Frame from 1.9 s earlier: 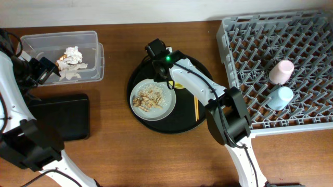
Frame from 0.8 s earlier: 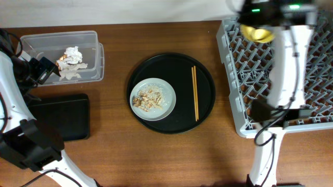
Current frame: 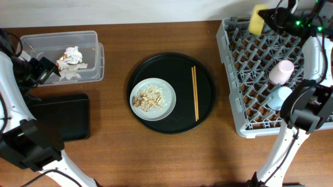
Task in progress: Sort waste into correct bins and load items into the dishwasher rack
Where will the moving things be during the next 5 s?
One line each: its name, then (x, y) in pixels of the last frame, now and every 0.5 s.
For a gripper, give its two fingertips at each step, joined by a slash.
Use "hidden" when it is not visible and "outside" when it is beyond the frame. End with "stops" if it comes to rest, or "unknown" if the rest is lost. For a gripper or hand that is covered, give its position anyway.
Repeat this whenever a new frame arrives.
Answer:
yellow bowl: (258, 20) (265, 26) (278, 27) (275, 25) (274, 27) (277, 32) (279, 37) (280, 41) (280, 41) (280, 44) (281, 45)
robot's right gripper: (259, 14)/(259, 14) (270, 18)/(270, 18) (281, 18)/(281, 18) (283, 13)/(283, 13) (278, 20)/(278, 20) (299, 17)/(300, 37) (293, 19)/(293, 19) (295, 32)/(296, 32) (291, 21)/(291, 21) (283, 34)/(283, 34) (298, 5)/(305, 7)

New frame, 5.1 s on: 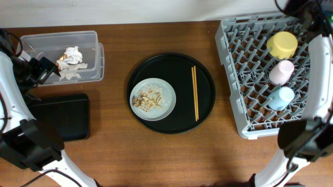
wooden chopstick: (195, 94) (195, 94) (195, 94) (195, 94) (195, 94) (195, 94) (193, 95) (189, 95) (226, 61) (244, 48) (233, 59)
robot's right gripper: outside (187, 48)/(207, 47) (184, 76)/(193, 75) (186, 82)/(194, 81) (190, 82)/(198, 82) (189, 86)/(196, 85) (186, 87)/(193, 86) (189, 87)/(189, 87) (218, 45)/(219, 45) (245, 35)/(245, 35) (234, 43)/(244, 41)

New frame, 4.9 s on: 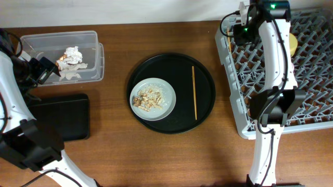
wooden chopstick: (233, 59) hidden hidden (236, 68) stops
wooden chopstick: (195, 93) (195, 93) (195, 93) (196, 93) (198, 90) (232, 59) (242, 54) (237, 66) stops
robot's left gripper: (42, 99)/(60, 76) (42, 99)/(60, 76) (42, 99)/(60, 76) (42, 99)/(60, 76) (42, 99)/(60, 76) (42, 99)/(60, 76) (42, 99)/(60, 76) (42, 99)/(60, 76) (42, 99)/(60, 76) (43, 99)/(60, 76) (78, 81)/(94, 62)
robot's right gripper: (236, 42)/(245, 41) (209, 51)/(221, 50) (191, 74)/(200, 73) (194, 89)/(197, 89) (198, 84)/(198, 84) (243, 41)/(243, 41) (239, 50)/(244, 49) (237, 49)/(246, 50) (256, 52)/(287, 59) (293, 81)/(321, 97) (295, 82)/(322, 99)

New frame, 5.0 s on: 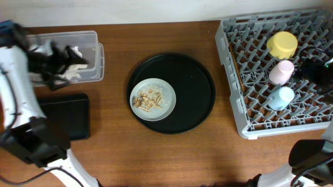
pale grey plate: (153, 99) (153, 99) (153, 99) (153, 99) (153, 99) (152, 99) (150, 101) (144, 99) (114, 87) (74, 86) (54, 94)
rice and food scraps: (149, 98) (149, 98) (149, 98) (149, 98) (149, 98) (148, 98) (146, 100) (139, 98) (109, 86) (72, 86) (53, 97)
robot's left gripper: (78, 81)/(94, 62) (156, 88)/(184, 89) (170, 83)/(197, 85) (170, 99)/(186, 99) (166, 96)/(177, 94) (171, 97)/(176, 97) (173, 99)/(173, 99) (166, 101)/(166, 101) (143, 82)/(143, 82) (89, 71)/(89, 71) (71, 75)/(71, 75)

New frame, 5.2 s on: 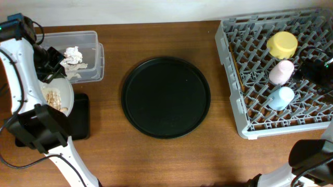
pale grey plate: (51, 97) (55, 103) (53, 102) (53, 99) (54, 95) (53, 96) (62, 93) (94, 90) (140, 88) (165, 90) (165, 94)
rice and food scraps: (50, 101) (53, 109) (52, 113) (51, 117) (52, 122) stops
robot's left gripper: (67, 77)/(67, 77) (67, 79)/(67, 79) (54, 77)/(54, 77) (42, 87)/(42, 87) (39, 77)/(39, 77) (38, 78)/(38, 78) (43, 75)/(43, 75) (96, 67)/(96, 67) (175, 80)/(175, 80) (186, 90)/(186, 90) (169, 83)/(184, 84)

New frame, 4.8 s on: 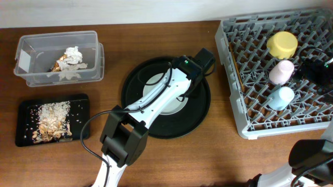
pale grey plate: (165, 94) (165, 94) (165, 94) (165, 94) (165, 94) (165, 94) (165, 94) (168, 94) (216, 53) (252, 30) (246, 35)
robot's left gripper: (177, 92)/(190, 93) (108, 60)/(134, 53) (40, 73)/(65, 54) (36, 75)/(61, 55) stops
robot's right gripper: (295, 82)/(322, 99) (295, 82)/(322, 99) (283, 66)/(304, 85) (204, 72)/(229, 74) (174, 80)/(195, 77) (181, 95)/(191, 94) (185, 98)/(193, 98) (189, 97)/(190, 97) (244, 54)/(244, 54) (276, 37)/(276, 37) (263, 42)/(263, 42)

